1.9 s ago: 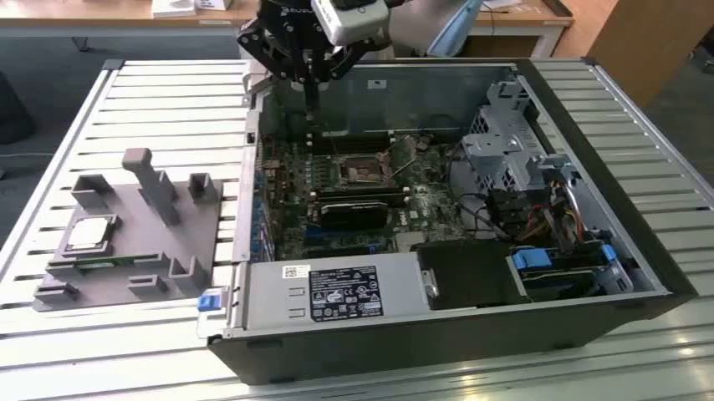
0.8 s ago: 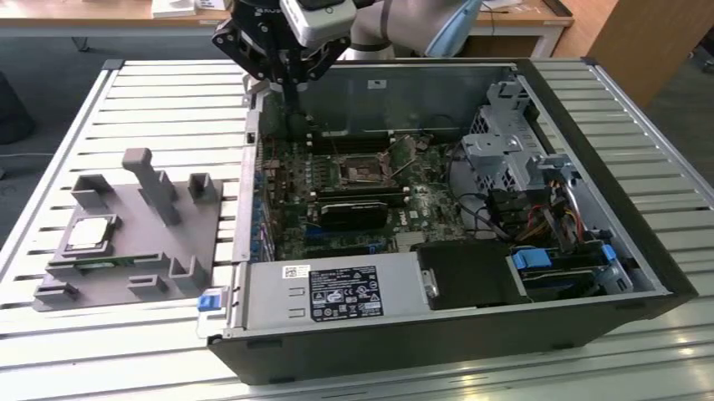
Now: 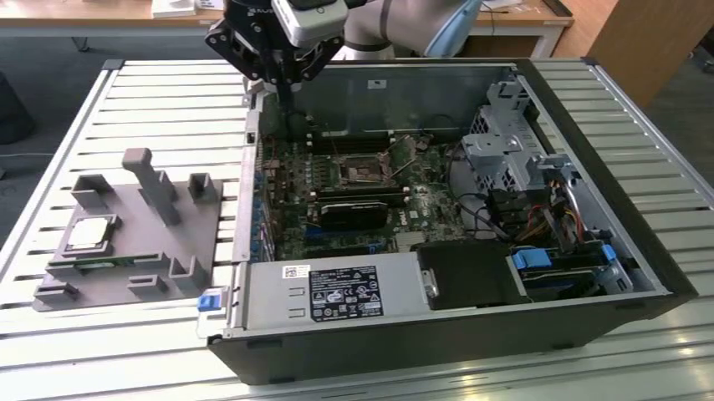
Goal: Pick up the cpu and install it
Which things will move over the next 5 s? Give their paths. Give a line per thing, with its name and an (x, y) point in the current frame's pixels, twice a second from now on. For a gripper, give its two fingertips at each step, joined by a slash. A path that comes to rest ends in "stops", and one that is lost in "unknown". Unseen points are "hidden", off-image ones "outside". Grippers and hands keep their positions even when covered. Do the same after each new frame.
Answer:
gripper: (289, 117)/(289, 117) (285, 118)/(285, 118) (282, 118)/(281, 118) (278, 118)/(277, 118) (274, 118)/(274, 118) (271, 118)/(270, 118) (267, 118)/(267, 118) (263, 119)/(263, 119) (259, 119)/(259, 119) (255, 119)/(255, 119) (252, 119)/(251, 119)

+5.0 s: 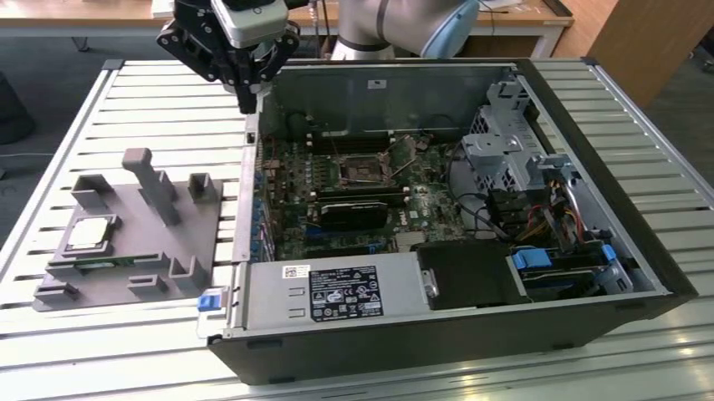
gripper: (252, 119)/(251, 119) (248, 119)/(248, 119) (244, 119)/(243, 119) (240, 120)/(239, 120) (236, 120)/(235, 120) (231, 120)/(231, 120) (226, 120)/(226, 120) (221, 120)/(221, 120) (217, 121)/(216, 121) (213, 121)/(212, 121) (208, 121)/(208, 121)

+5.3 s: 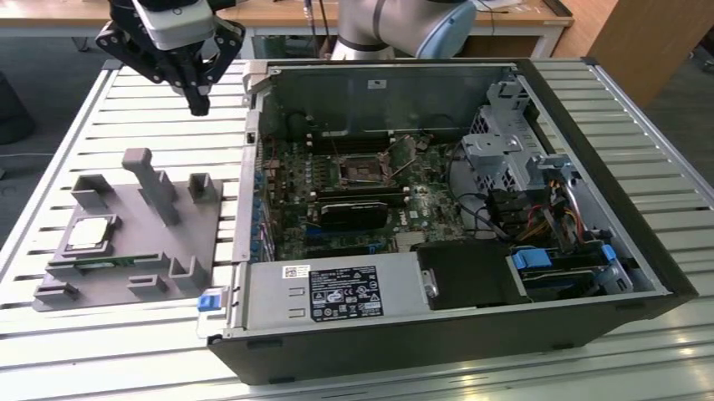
gripper: (206, 121)/(205, 121) (201, 121)/(201, 121) (197, 122)/(197, 122) (193, 122)/(193, 122) (190, 122)/(189, 122) (185, 122)/(185, 122) (181, 123)/(181, 123) (177, 123)/(177, 123) (173, 123)/(173, 123) (169, 123)/(168, 123) (165, 123)/(164, 123)

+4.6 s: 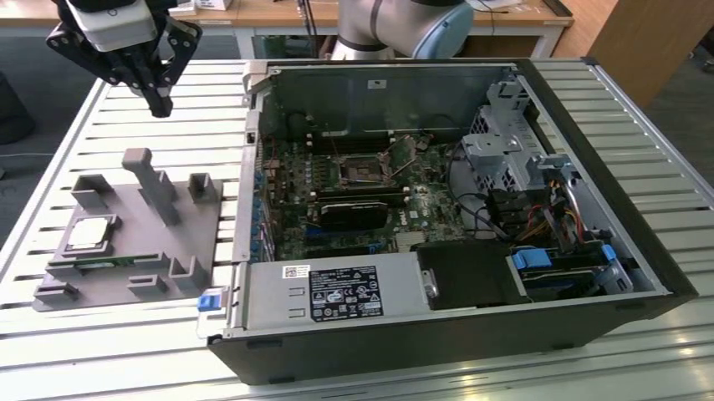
gripper: (168, 123)/(168, 123) (164, 123)/(163, 123) (160, 124)/(159, 124) (156, 124)/(155, 124) (151, 124)/(151, 124) (147, 124)/(146, 124) (142, 125)/(141, 125) (137, 125)/(137, 125) (133, 125)/(133, 125) (128, 125)/(128, 125) (123, 126)/(123, 126)

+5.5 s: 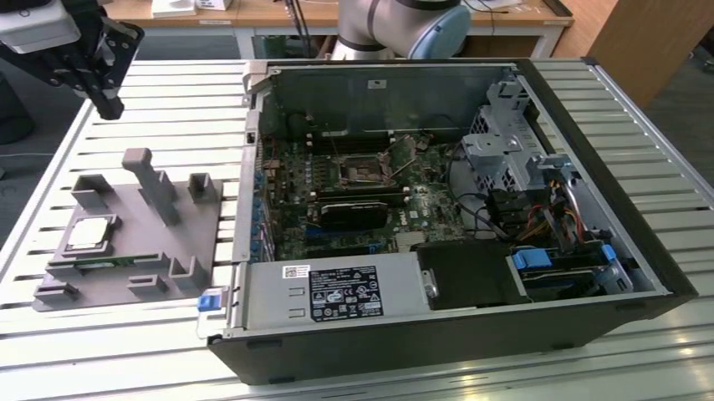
gripper: (118, 126)/(117, 126) (113, 126)/(112, 126) (107, 126)/(107, 126) (102, 127)/(101, 127) (97, 127)/(96, 127) (90, 127)/(90, 127) (82, 128)/(82, 128) (73, 130)/(73, 130) (66, 132)/(65, 132) (60, 134)/(59, 134) (57, 136)/(56, 136)

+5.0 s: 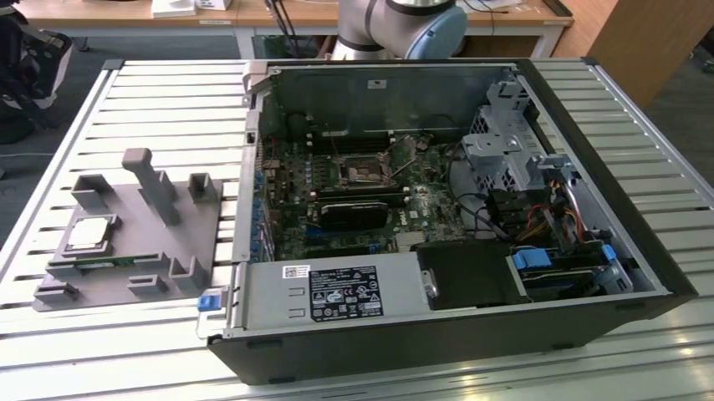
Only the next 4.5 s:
gripper: (57, 136)/(56, 136) (48, 137)/(48, 137) (41, 138)/(41, 138) (32, 138)/(31, 138) (23, 139)/(22, 139) (14, 140)/(13, 140) (5, 141)/(5, 141) outside outside outside

